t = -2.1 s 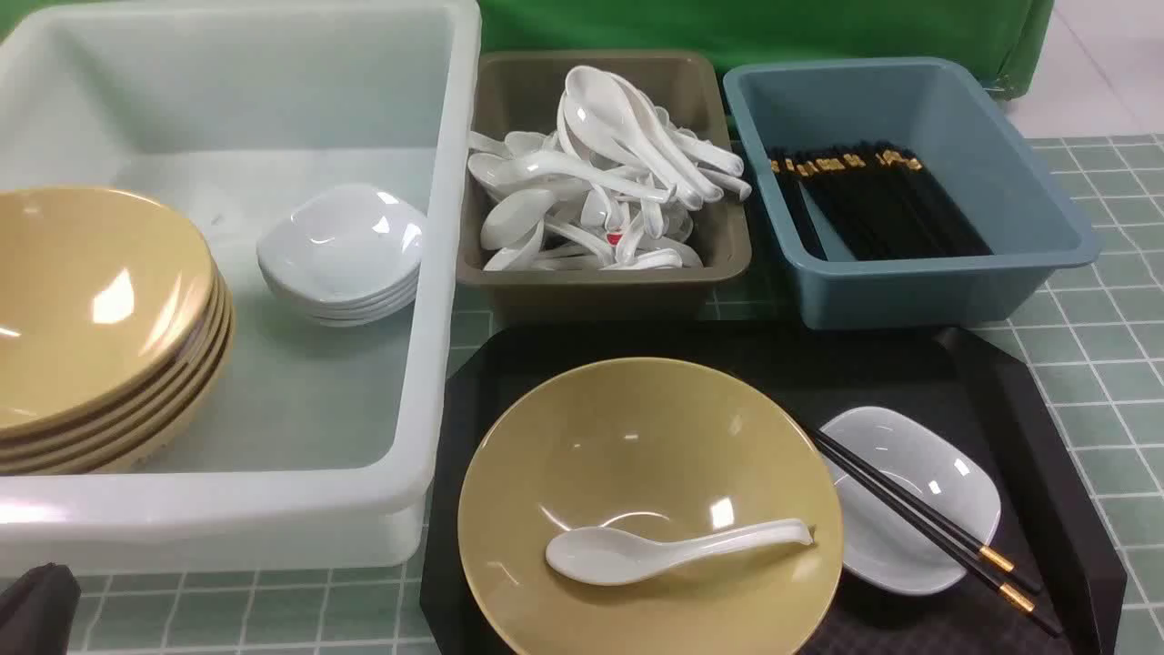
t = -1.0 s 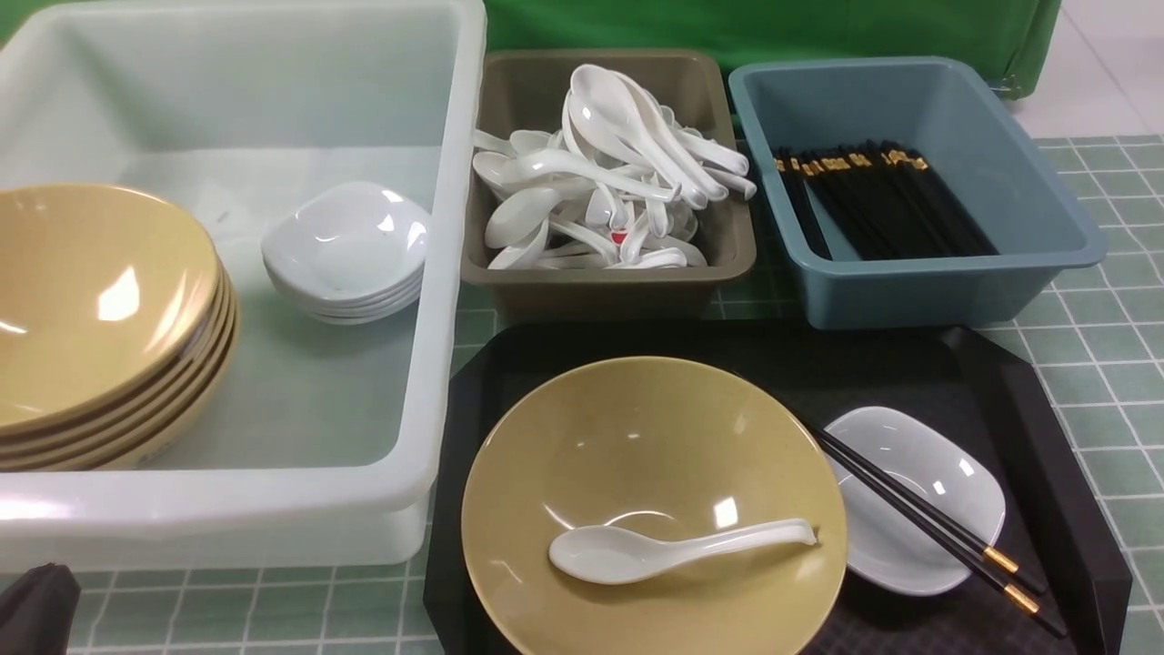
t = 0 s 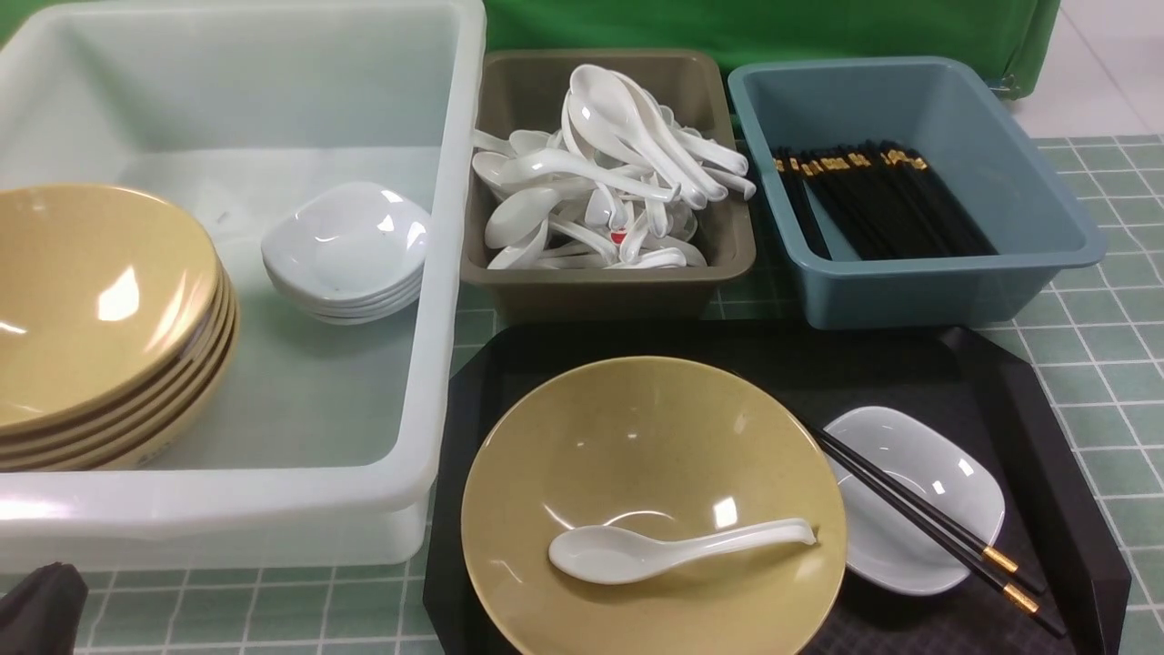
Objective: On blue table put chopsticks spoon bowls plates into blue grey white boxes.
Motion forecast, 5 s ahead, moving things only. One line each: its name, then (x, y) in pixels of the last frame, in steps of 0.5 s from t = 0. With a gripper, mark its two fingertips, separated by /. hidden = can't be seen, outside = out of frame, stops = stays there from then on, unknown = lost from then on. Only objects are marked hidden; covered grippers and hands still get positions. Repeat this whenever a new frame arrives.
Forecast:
black chopstick with gold band: (913, 500) (913, 500) (913, 500) (913, 500) (913, 500) (914, 505) (902, 493) (893, 486) (893, 490) (902, 418) (935, 234)
black chopstick with gold band: (929, 529) (929, 529) (929, 529) (929, 529) (929, 529) (929, 529) (913, 523) (903, 516) (904, 512) (912, 435) (937, 249)
robot's left gripper: (64, 592)/(64, 592) (109, 570)/(109, 570) (108, 517)/(108, 517) (107, 423)/(107, 423) (393, 418)/(393, 418) (497, 436)/(497, 436) (500, 421)/(500, 421) (573, 346)/(573, 346) (573, 359)/(573, 359) (568, 368)/(568, 368) (624, 323)/(624, 323)
robot's right gripper: outside outside outside outside (997, 488)/(1003, 478) (887, 542)/(921, 480) (914, 509)/(917, 506) (954, 446)/(959, 442) (874, 516)/(927, 473) (879, 534)/(893, 522) (932, 386)/(950, 372)

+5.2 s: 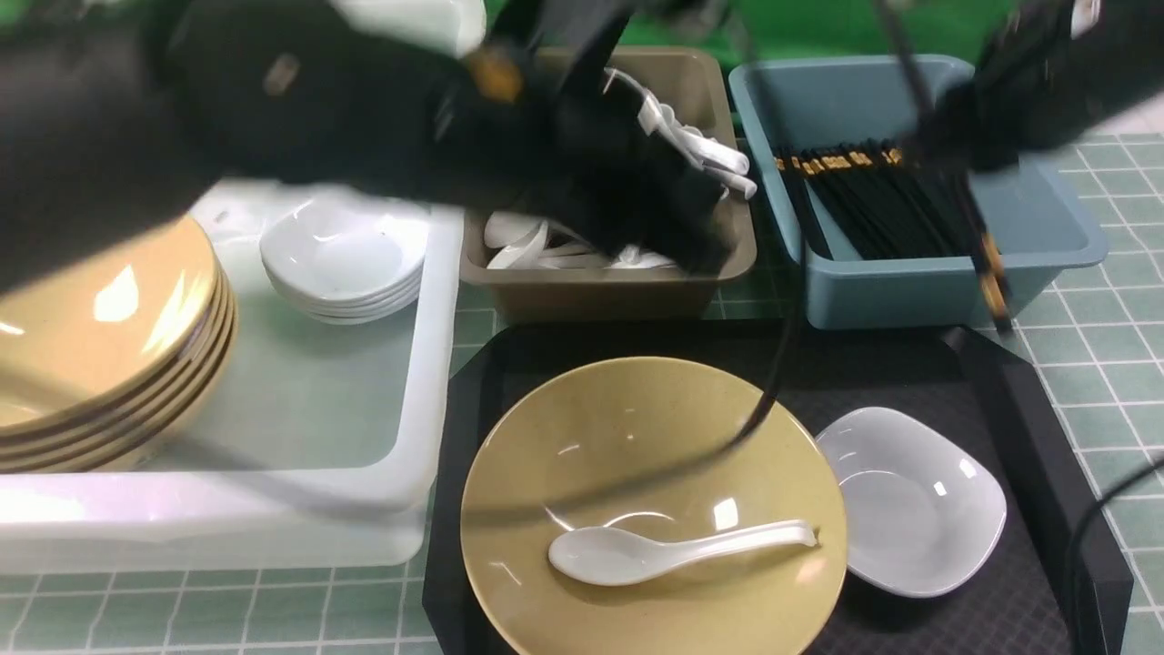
black chopstick with gold band: (948, 160) (908, 185) (877, 206) (877, 206) hidden (877, 206) stops
black chopstick with gold band: (948, 175) (902, 193) (866, 207) (866, 207) hidden (866, 207) stops
white soup spoon: (666, 551) (666, 551) (666, 551) (666, 551) (659, 520) (635, 369) (639, 250) (642, 131) stops
large yellow bowl: (653, 511) (653, 511) (653, 511) (653, 511) (653, 511) (653, 511) (653, 511) (653, 511) (653, 511) (670, 523) (618, 418)
robot's left gripper: (702, 209)/(702, 209) (778, 39)/(778, 39) (565, 147)/(565, 147) (364, 457)/(364, 457) (369, 473)/(369, 473) (270, 204)/(270, 204) (293, 211)/(293, 211) (398, 270)/(412, 277) (569, 330)/(620, 383) (605, 400)/(631, 442) (560, 332)/(562, 333)
robot's right gripper: (919, 187)/(941, 178) (862, 94)/(884, 93) (825, 185)/(884, 157) (725, 524)/(725, 438) (722, 596)/(712, 532) (680, 366)/(684, 347) (608, 95)/(637, 77) (653, 43)/outside (877, 108)/(882, 103) (975, 289)/(979, 284) (850, 257)/(853, 250)

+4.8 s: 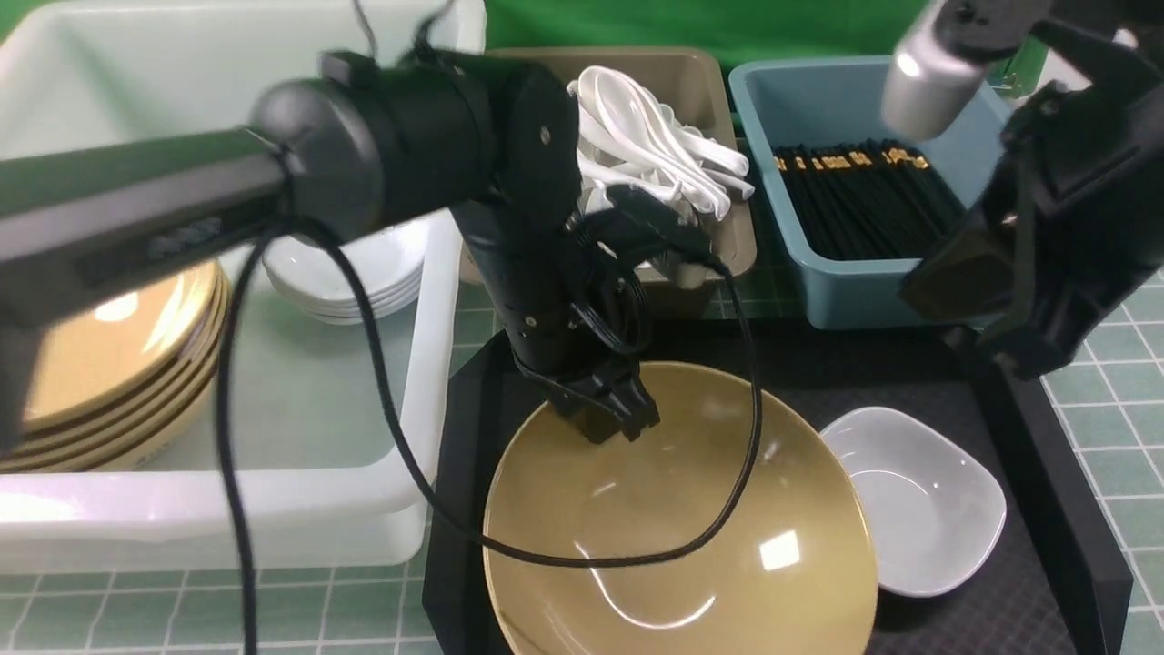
large yellow bowl: (680, 529) (524, 251) (40, 193) (29, 254) (22, 291) stops
small white dish: (900, 500) (900, 500) (900, 500) (900, 500) (900, 500) (900, 500) (900, 502) (839, 401) (591, 161) (341, 140) (342, 220)
robot's left gripper: (597, 421)/(601, 426) (330, 138)/(333, 139) outside outside outside (602, 275)/(685, 316) (782, 461)/(854, 504) (839, 472)/(845, 474) (512, 61)/(515, 61) (214, 129)/(217, 129) (270, 199)/(288, 203)
robot's right gripper: (919, 299)/(921, 294) (637, 189)/(639, 181) (412, 280)/(414, 270) (475, 248)/(478, 237) (581, 187)/(585, 179) (993, 286)/(998, 280) outside outside (958, 211)/(963, 205) (555, 204)/(559, 196) (544, 241)/(548, 233)

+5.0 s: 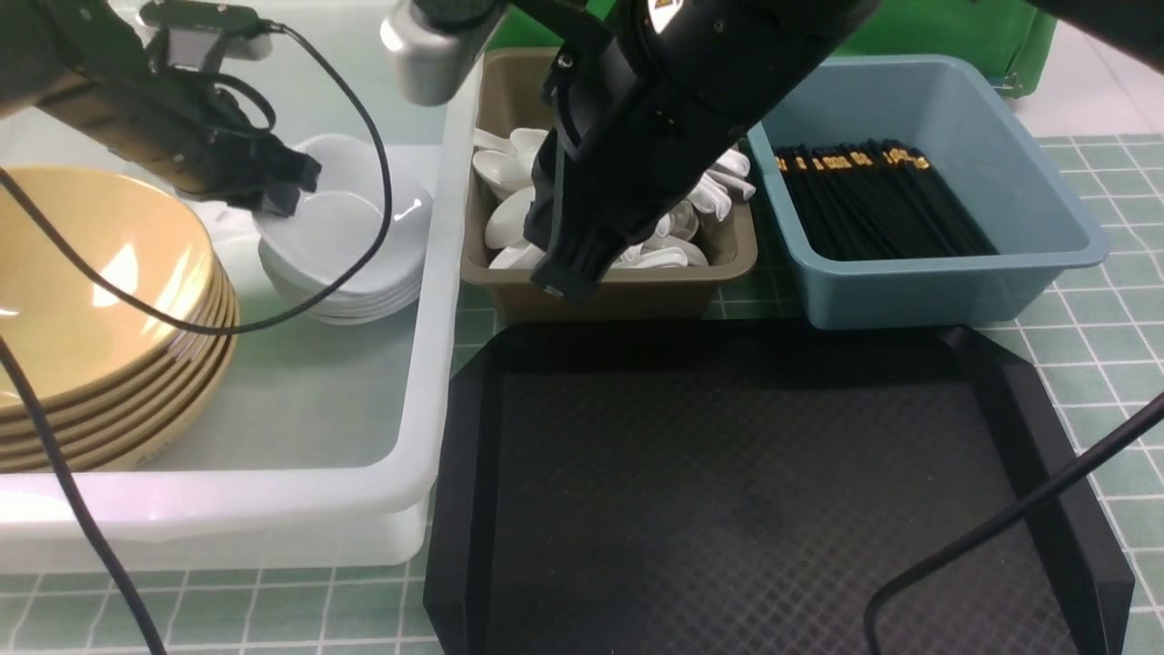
robot's left gripper: (271, 199)/(287, 203) (205, 66)/(278, 79) (128, 193)/(129, 193) (48, 510)/(49, 510) (28, 506)/(29, 506) (28, 506)/(29, 506) (28, 506)/(29, 506) (28, 506)/(29, 506) (28, 506)/(29, 506) (35, 469)/(36, 469) (76, 588)/(77, 588)
robot's right gripper: (544, 241)/(548, 233) (606, 232)/(611, 223) (775, 282)/(781, 270) (1037, 347)/(1047, 331) (1062, 359)/(1072, 342) (1112, 378)/(1120, 368) outside outside stops

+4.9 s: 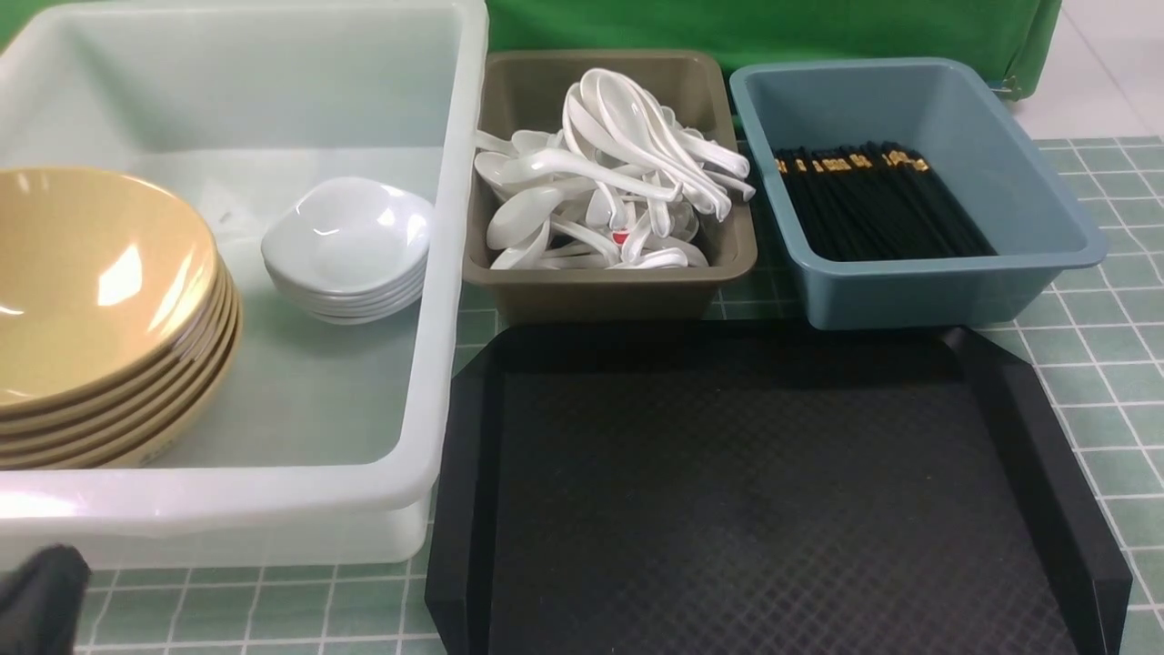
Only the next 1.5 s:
robot's left gripper: (59, 561)/(61, 561) (80, 594)/(81, 594) stops

